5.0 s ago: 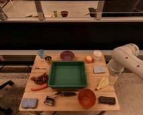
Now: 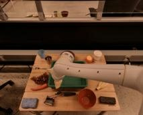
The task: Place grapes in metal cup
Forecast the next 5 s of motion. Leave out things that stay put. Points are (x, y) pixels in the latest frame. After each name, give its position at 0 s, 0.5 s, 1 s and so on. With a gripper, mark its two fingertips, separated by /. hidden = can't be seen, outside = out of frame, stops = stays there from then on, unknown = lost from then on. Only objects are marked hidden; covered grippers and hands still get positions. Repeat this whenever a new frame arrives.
robot's right gripper: (56, 86)/(49, 71) (55, 85)/(47, 70) (53, 84)/(46, 69) (52, 83)/(45, 68) (47, 82)/(40, 67) (32, 81)/(25, 67) (23, 81)/(16, 68) (30, 82)/(23, 69) (34, 82)/(28, 70) (36, 82)/(30, 70) (38, 82)/(32, 71)

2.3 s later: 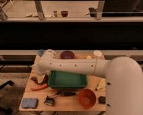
bunch of red grapes: (41, 79) (41, 79) (41, 79) (41, 79) (41, 79) (41, 79) (41, 79) (41, 79) (41, 79) (41, 78) (40, 76)
robot's right gripper: (38, 81)/(31, 67) (24, 81)/(17, 67) (25, 82)/(18, 68) (34, 82)/(27, 69) (35, 82)/(29, 70) (37, 82)/(31, 71) (39, 82)/(32, 72) (41, 81)/(36, 70) (41, 82)/(36, 71) (40, 81)/(36, 74) (39, 80)/(36, 76)

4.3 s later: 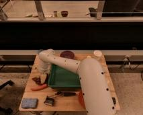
bunch of red grapes: (41, 79) (40, 77) (40, 74) (40, 70) (40, 63) (41, 57) (43, 56) (44, 56) (43, 55) stops
robot's right gripper: (41, 82)/(36, 73) (40, 81)/(35, 75) (38, 78)/(37, 77) (37, 73)/(36, 72) (38, 66)/(37, 65) (38, 57)/(37, 56) (41, 59)/(40, 58) (41, 57)/(41, 56) (41, 56)/(41, 55) stops

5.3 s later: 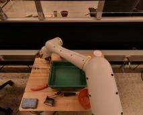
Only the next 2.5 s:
robot's right gripper: (41, 55)/(40, 55) (43, 55)/(42, 54) (42, 55)/(42, 54) (42, 55)/(41, 54) (43, 56)/(40, 53) (45, 58)/(37, 49)

